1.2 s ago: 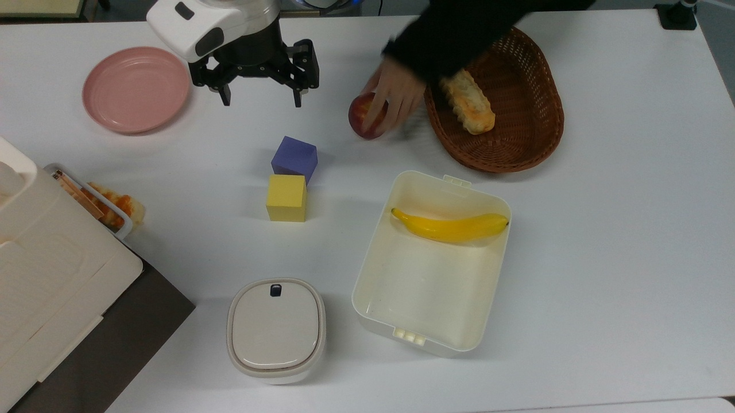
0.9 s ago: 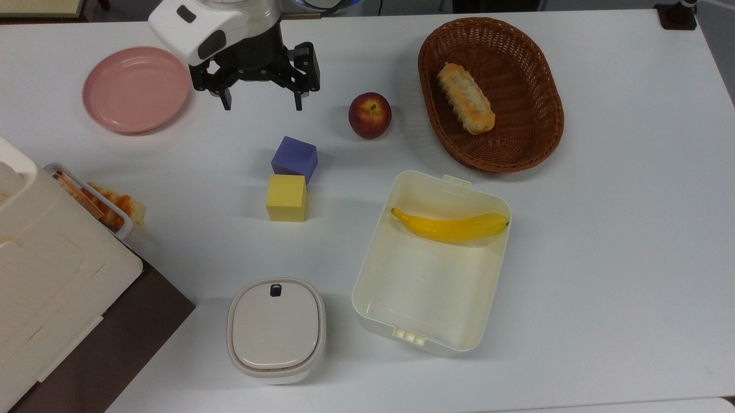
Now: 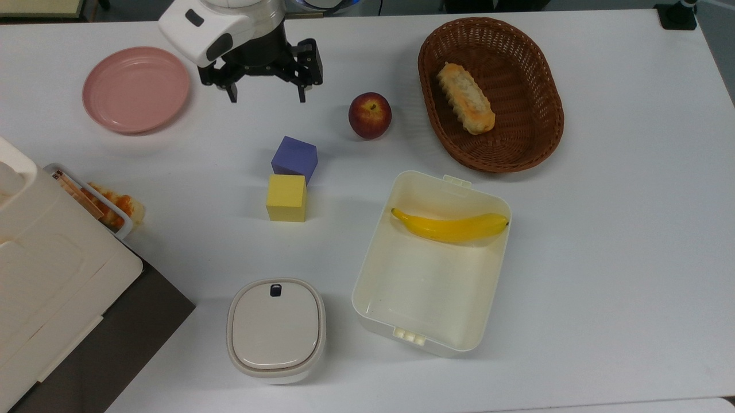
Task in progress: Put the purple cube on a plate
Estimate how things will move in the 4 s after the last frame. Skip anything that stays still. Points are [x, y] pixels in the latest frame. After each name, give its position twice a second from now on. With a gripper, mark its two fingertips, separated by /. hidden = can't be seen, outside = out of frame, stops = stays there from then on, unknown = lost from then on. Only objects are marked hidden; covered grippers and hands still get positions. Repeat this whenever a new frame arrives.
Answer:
purple cube: [295, 159] [295, 159] [295, 159] [294, 158] [270, 146] [201, 111] [172, 94] [145, 81] [134, 85]
robot gripper: [234, 101]/[303, 101] [255, 107]/[316, 112] [273, 139]/[326, 150] [274, 149]/[319, 159] [251, 138]/[291, 145] [179, 101]/[222, 108] [149, 84]/[193, 91] [120, 71]/[164, 79] [96, 73]/[146, 75]

